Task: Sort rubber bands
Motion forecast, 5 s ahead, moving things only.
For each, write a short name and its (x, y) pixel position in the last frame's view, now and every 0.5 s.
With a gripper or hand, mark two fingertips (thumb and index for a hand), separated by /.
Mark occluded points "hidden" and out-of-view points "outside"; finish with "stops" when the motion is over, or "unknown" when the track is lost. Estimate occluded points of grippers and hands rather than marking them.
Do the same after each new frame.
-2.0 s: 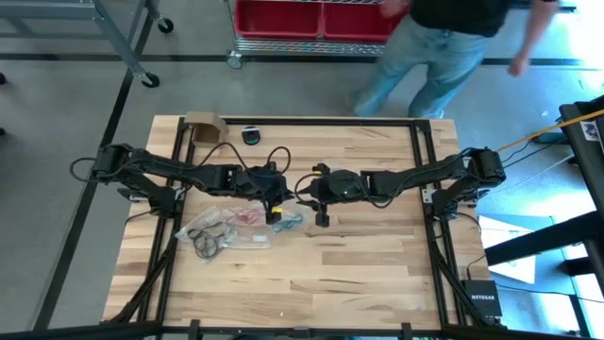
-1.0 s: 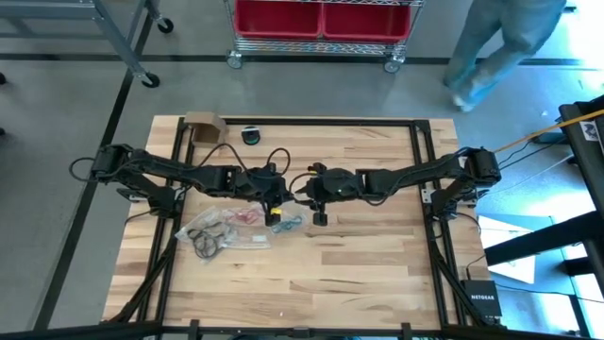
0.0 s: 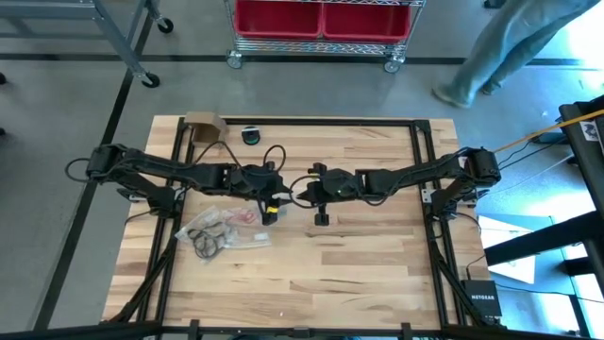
robot's left gripper: (292, 194)/(293, 201) (292, 192)/(292, 203) (293, 194)/(293, 200) (293, 196)/(293, 198) (290, 200)/(290, 201) (280, 202)/(280, 202) (285, 196)/(285, 197) stops
robot's right gripper: (298, 197)/(298, 197) (298, 197)/(298, 197) (297, 197)/(297, 197) (297, 197)/(297, 197) (298, 196)/(298, 196) (303, 194)/(303, 194) (303, 194)/(304, 188) (302, 189)/(303, 180) (294, 197)/(294, 187) stops

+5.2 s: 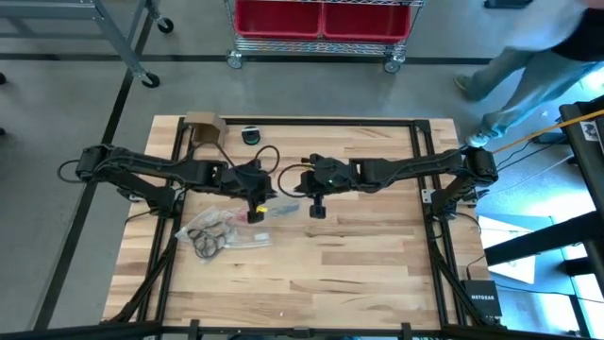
hand on the right: outside outside outside outside outside outside outside outside (462, 40)/(465, 45) (493, 41)/(495, 48) (524, 42)/(526, 50)
robot's left gripper: (276, 195)/(276, 197) (259, 199)/(259, 200) (255, 194)/(256, 198) (262, 159)/(264, 171) (268, 166)/(268, 174) (249, 176)/(249, 176) (241, 176)/(241, 176) (228, 165)/(228, 165) (221, 162)/(221, 163) (229, 174)/(229, 174) (234, 178)/(234, 179)
robot's right gripper: (296, 190)/(296, 190) (298, 190)/(298, 190) (298, 187)/(298, 187) (310, 163)/(314, 150) (306, 173)/(310, 160) (334, 171)/(334, 166) (347, 173)/(348, 172) (347, 172)/(347, 172) (347, 173)/(347, 173) (348, 175)/(348, 175) (349, 179)/(349, 179)

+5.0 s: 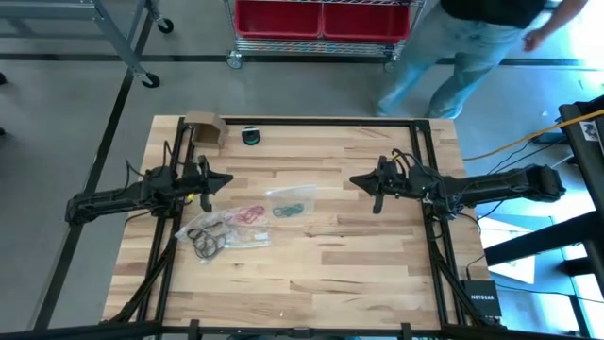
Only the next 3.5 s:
robot's right gripper: (349, 179)/(349, 179) (353, 186)/(353, 186) (364, 187)/(364, 187) (373, 185)/(373, 185) stops

